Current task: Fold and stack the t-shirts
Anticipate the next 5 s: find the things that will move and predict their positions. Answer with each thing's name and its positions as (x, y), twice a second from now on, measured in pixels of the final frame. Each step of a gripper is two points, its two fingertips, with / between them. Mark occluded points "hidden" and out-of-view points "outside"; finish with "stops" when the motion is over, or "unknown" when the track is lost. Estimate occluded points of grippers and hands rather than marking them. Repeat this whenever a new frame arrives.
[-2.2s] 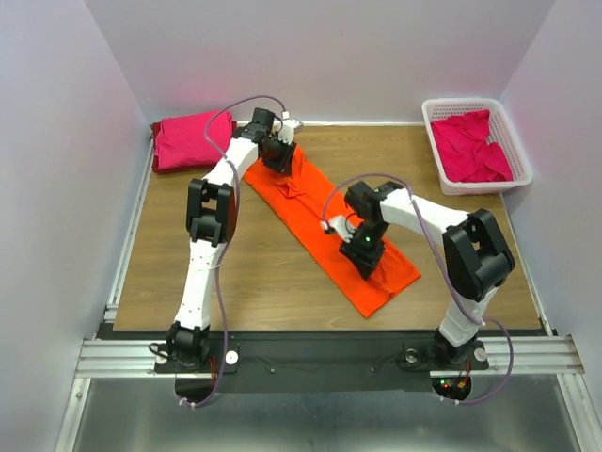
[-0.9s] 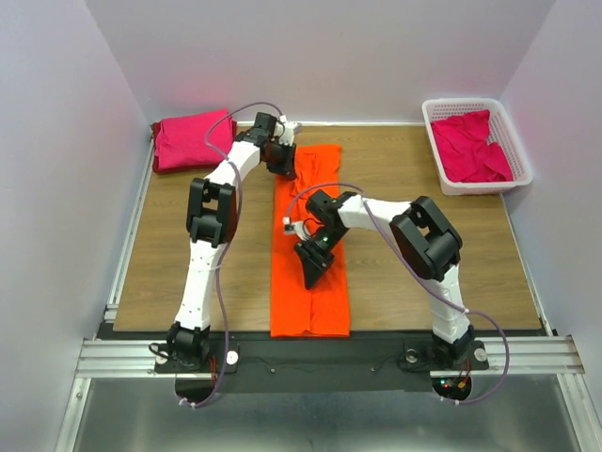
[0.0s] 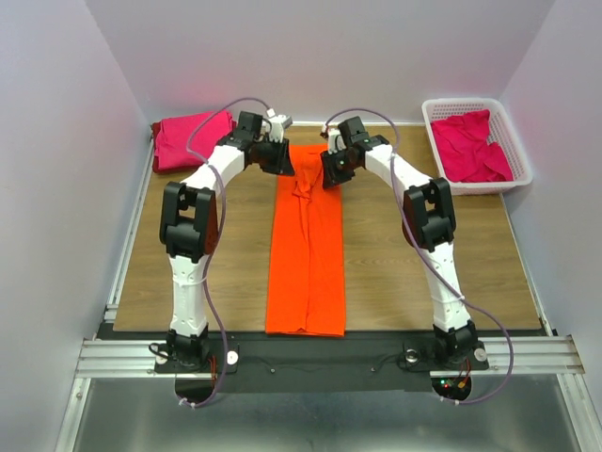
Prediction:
orange t-shirt: (307, 242) (309, 226) (312, 208) (311, 205) (311, 204) (311, 204) (311, 204) (311, 204) (311, 204) (311, 205) (311, 195)
robot's left gripper: (291, 172)/(294, 173) (293, 184)/(294, 184) (290, 164)/(292, 164) (277, 143)/(294, 146) (232, 83)/(259, 107) (268, 243)/(270, 271) (283, 278)/(281, 291) (284, 281)/(282, 294) (287, 282)/(287, 282) (289, 287)/(289, 287) (288, 244)/(288, 244)
robot's right gripper: (324, 187)/(328, 186) (325, 179)/(329, 178) (328, 159)/(333, 158) (319, 151)/(338, 146) (341, 138)/(363, 116) (345, 275)/(347, 255) (345, 293)/(344, 279) (340, 289)/(339, 279) (340, 283)/(340, 283) (343, 281)/(343, 281) (342, 242)/(342, 242)

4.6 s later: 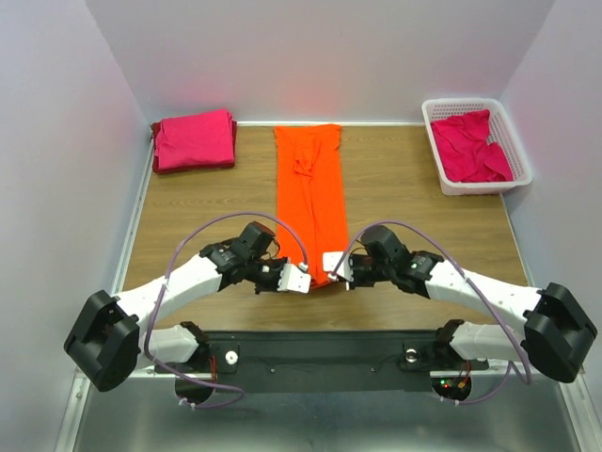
orange t-shirt: (311, 205) (311, 191) (310, 181) (309, 175) (309, 175) (309, 175) (309, 175) (309, 173) (305, 201) (312, 233) (314, 238)
robot's left gripper: (287, 286)/(287, 286) (287, 226)/(287, 226) (284, 186)/(284, 186) (282, 164)/(282, 178) (279, 198)/(279, 213) (282, 221)/(280, 234) (281, 225)/(281, 225) (281, 220)/(281, 220) (283, 239)/(283, 239) (279, 279)/(279, 279) (280, 213)/(280, 213)
robot's right gripper: (342, 275)/(342, 275) (340, 226)/(340, 226) (335, 189)/(335, 189) (335, 186)/(336, 172) (335, 217)/(335, 208) (333, 231)/(333, 223) (334, 227)/(333, 218) (337, 217)/(337, 217) (344, 225)/(344, 225) (347, 265)/(347, 265) (342, 211)/(342, 211)

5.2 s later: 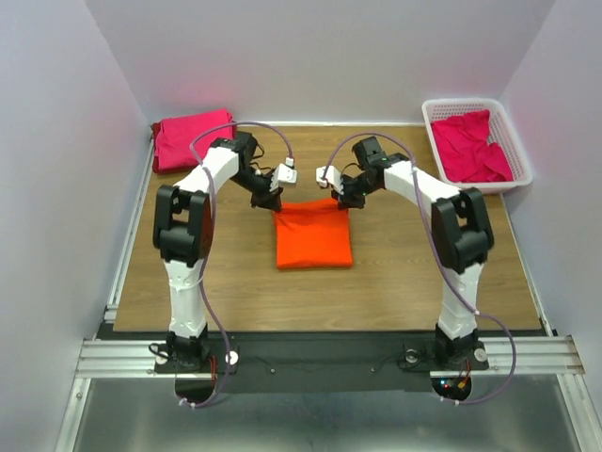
orange t-shirt: (313, 234) (314, 247) (313, 270) (309, 260) (309, 256) (309, 255) (310, 268) (311, 284) (311, 284) (311, 280) (310, 274)
robot's left gripper: (281, 210)/(281, 210) (281, 229)/(281, 229) (276, 256)/(276, 256) (274, 236)/(274, 236) (267, 212)/(268, 222) (302, 210)/(302, 222) (304, 250)/(303, 260) (306, 252)/(305, 263) (307, 261)/(307, 263) (310, 247)/(310, 247) (309, 240)/(309, 240)
robot's right gripper: (338, 207)/(338, 207) (339, 228)/(339, 228) (342, 246)/(342, 246) (337, 228)/(337, 228) (334, 218)/(337, 210) (314, 207)/(315, 204) (312, 243)/(313, 241) (313, 245)/(314, 243) (308, 250)/(309, 248) (309, 255)/(309, 255) (309, 255)/(309, 255)

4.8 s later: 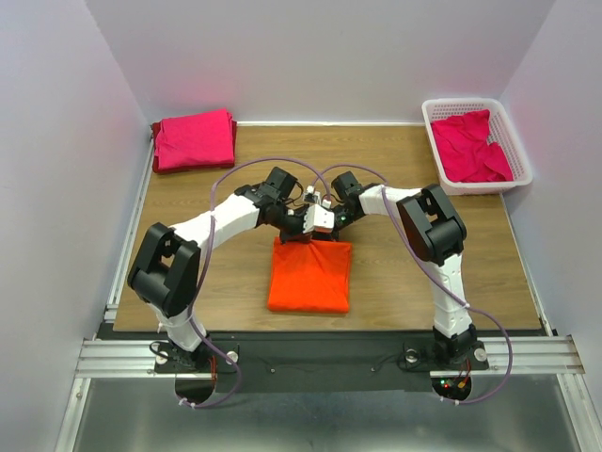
robot's left gripper: (309, 241)/(309, 241) (309, 238)/(309, 238) (309, 241)/(309, 241) (301, 225)/(301, 237) (308, 254)/(307, 267) (310, 262)/(308, 275) (310, 264)/(309, 276) (310, 266)/(308, 277) (308, 273)/(307, 277) (297, 254)/(297, 264) (281, 234)/(283, 243)
robot's right gripper: (309, 255)/(309, 255) (309, 253)/(309, 252) (328, 216)/(330, 212) (342, 229)/(346, 225) (342, 241)/(347, 238) (341, 249)/(345, 246) (347, 249)/(351, 247) (345, 249)/(347, 248) (345, 235)/(345, 235) stops

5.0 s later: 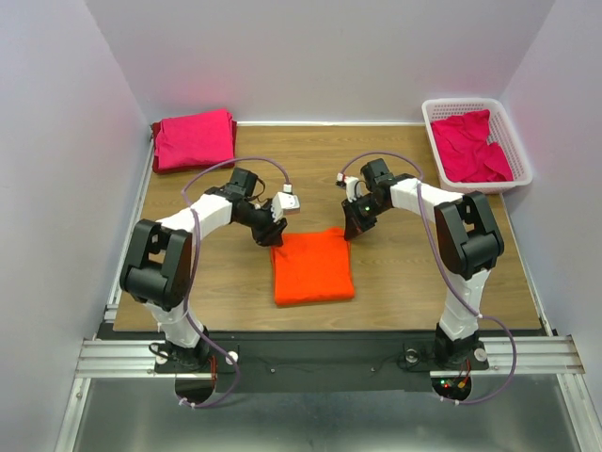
orange t-shirt: (312, 267) (306, 258) (302, 236) (302, 235) (303, 229) (303, 229) (303, 224) (303, 225) (302, 222) stops
robot's left gripper: (281, 234)/(283, 243) (275, 225)/(275, 225) (269, 204)/(271, 207) (279, 188)/(284, 192) (277, 200)/(281, 199) (286, 224)/(290, 224) (272, 222)/(275, 222) (288, 255)/(290, 254) (259, 230)/(264, 231) (210, 205)/(229, 203) (207, 213)/(227, 208)
robot's right gripper: (346, 238)/(346, 238) (344, 231)/(344, 231) (339, 211)/(342, 209) (320, 193)/(325, 192) (323, 196)/(328, 197) (312, 229)/(316, 230) (323, 215)/(327, 216) (321, 249)/(324, 250) (321, 229)/(326, 228) (267, 240)/(273, 229) (267, 249)/(273, 240)

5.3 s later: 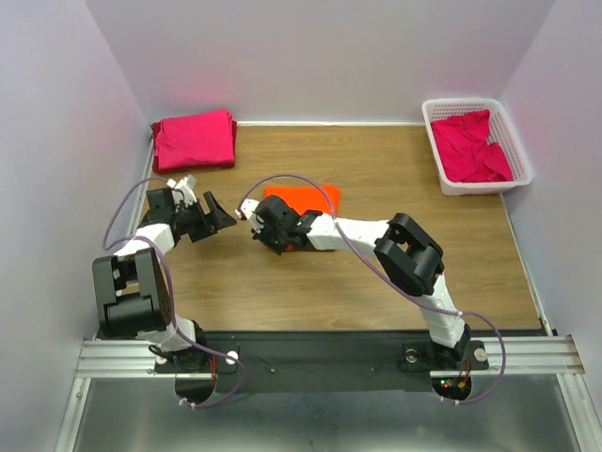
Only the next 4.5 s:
orange t-shirt: (301, 218) (299, 218) (296, 218) (293, 217) (283, 198) (260, 155) (240, 127) (229, 121) (219, 127) (209, 132)
robot's left gripper: (217, 229)/(235, 221) (250, 226)/(264, 212) (269, 221)/(280, 207) (272, 207)/(278, 198) (270, 172)/(270, 172) (251, 130)/(252, 130) (234, 100)/(235, 100) (229, 95)/(229, 95) (204, 99)/(205, 99) (187, 115)/(187, 114)
robot's right gripper: (271, 243)/(271, 243) (271, 235)/(271, 235) (263, 222)/(263, 222) (262, 220)/(262, 220) (271, 233)/(285, 219) (309, 213)/(332, 198) (310, 216)/(332, 201) (310, 216)/(332, 202) (310, 222)/(331, 208) (309, 223)/(330, 209)

